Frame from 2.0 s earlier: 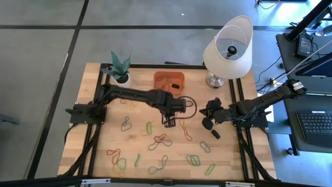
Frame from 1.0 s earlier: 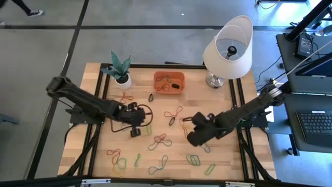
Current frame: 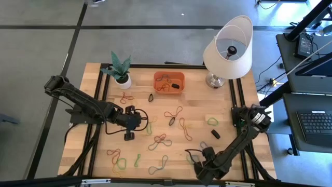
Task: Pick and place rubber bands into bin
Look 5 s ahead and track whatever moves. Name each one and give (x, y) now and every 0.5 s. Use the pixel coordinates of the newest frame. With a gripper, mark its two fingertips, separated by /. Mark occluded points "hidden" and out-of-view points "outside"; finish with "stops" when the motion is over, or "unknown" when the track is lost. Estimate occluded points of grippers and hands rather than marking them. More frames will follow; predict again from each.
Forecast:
robot's left gripper: (139, 126)/(139, 126) (140, 127)/(140, 127) (142, 128)/(142, 128) (144, 127)/(144, 127) (142, 129)/(142, 129) (140, 128)/(140, 128) (135, 118)/(135, 118) (131, 102)/(131, 102) (131, 97)/(131, 97) stops
robot's right gripper: (209, 167)/(214, 166) (210, 168)/(214, 167) (212, 167)/(213, 167) (213, 163)/(213, 163) (210, 152)/(210, 152) (190, 129)/(190, 129) (171, 90)/(171, 90) (166, 79)/(166, 79) (167, 84)/(167, 83) (167, 84)/(169, 82) (166, 85)/(167, 84)

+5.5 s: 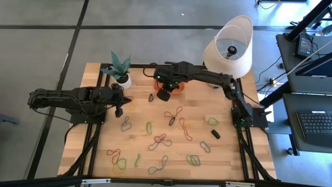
robot's left gripper: (132, 101)/(132, 101) (138, 105)/(138, 105) (147, 115)/(147, 115) (145, 136)/(145, 136) (130, 150)/(130, 150) (119, 157)/(119, 157) (118, 153)/(122, 155) (122, 151)/(122, 151) (129, 131)/(129, 131) (155, 88)/(155, 88) (167, 82)/(167, 82)
robot's right gripper: (166, 90)/(166, 90) (173, 107)/(173, 107) (197, 120)/(197, 119) (200, 122)/(200, 121) (199, 121)/(199, 120) (199, 120)/(199, 120) (199, 120)/(199, 120) (199, 120)/(199, 120) (199, 119)/(199, 118) (196, 114)/(196, 113) (196, 108)/(197, 108)

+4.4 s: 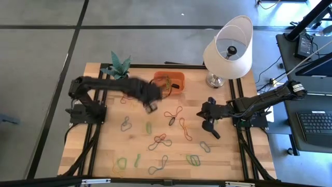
robot's left gripper: (148, 97)/(148, 97) (167, 80)/(167, 80) (165, 83)/(165, 83) (164, 78)/(165, 82) (163, 91)/(164, 91) (144, 111)/(144, 111) (133, 118)/(133, 118) (131, 121)/(131, 121) stops
robot's right gripper: (197, 115)/(197, 115) (196, 109)/(197, 109) (196, 106)/(196, 106) (195, 107)/(196, 107) (195, 113)/(196, 112) (191, 112)/(191, 112) (171, 118)/(171, 118) (166, 137)/(167, 135) (167, 144)/(167, 140) (167, 142)/(167, 142) (163, 141)/(163, 141)

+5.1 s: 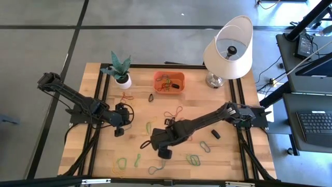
red rubber band: hidden hidden hidden hidden (160, 139) (160, 139) (165, 135) (168, 131) (168, 128) stops
robot's left gripper: (131, 123)/(131, 123) (131, 123)/(131, 123) (131, 123)/(131, 123) (131, 122)/(131, 122) (131, 122)/(131, 122) (132, 121)/(132, 121) (132, 121)/(132, 121) (133, 120)/(133, 120) (133, 119)/(133, 119) (134, 115)/(134, 115) (135, 107)/(135, 107)
robot's right gripper: (162, 139)/(162, 139) (164, 133)/(164, 133) (163, 127)/(164, 127) (164, 134)/(164, 134) (171, 137)/(171, 137) (171, 135)/(171, 134) (182, 127)/(182, 127) (168, 124)/(168, 124) (168, 110)/(168, 110) (169, 87)/(169, 87) (168, 78)/(168, 78)

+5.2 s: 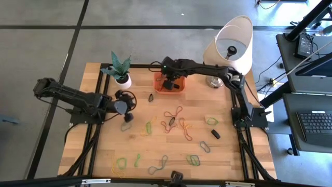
robot's left gripper: (136, 105)/(136, 105) (136, 101)/(136, 102) (137, 104)/(137, 104) (135, 107)/(135, 107) (135, 106)/(135, 106) (144, 100)/(144, 100) (150, 99)/(152, 100) (152, 101)/(152, 101) (158, 83)/(158, 83) (169, 78)/(169, 78) (164, 84)/(165, 86)
robot's right gripper: (168, 77)/(168, 77) (168, 81)/(169, 78) (169, 83)/(173, 78) (171, 84)/(174, 81) (169, 93)/(169, 93) (192, 106)/(192, 105) (199, 106)/(199, 105) (202, 106)/(202, 106) (202, 106)/(202, 105) (202, 102)/(202, 102) (202, 100)/(202, 99)

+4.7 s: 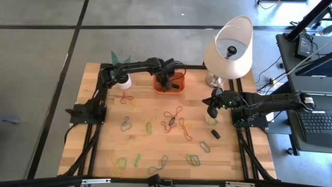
yellow rubber band: (186, 125) (186, 125) (186, 125) (186, 125) (186, 125) (186, 125) hidden hidden (180, 114) (171, 91) hidden
robot's left gripper: (165, 83)/(165, 84) (164, 84)/(165, 87) (163, 81)/(164, 83) (158, 98)/(158, 98) (141, 108)/(141, 108) (137, 114)/(137, 114) (138, 116)/(138, 116) (138, 116)/(138, 116) (139, 116)/(139, 116) (139, 113)/(139, 113) (139, 106)/(139, 106)
robot's right gripper: (202, 101)/(202, 101) (202, 99)/(203, 99) (202, 100)/(203, 99) (201, 102)/(201, 102) (194, 115)/(195, 115) (189, 127)/(188, 123) (189, 130)/(188, 127) (189, 129)/(189, 129) (181, 115)/(181, 115) (172, 89)/(172, 89) (168, 81)/(168, 81)

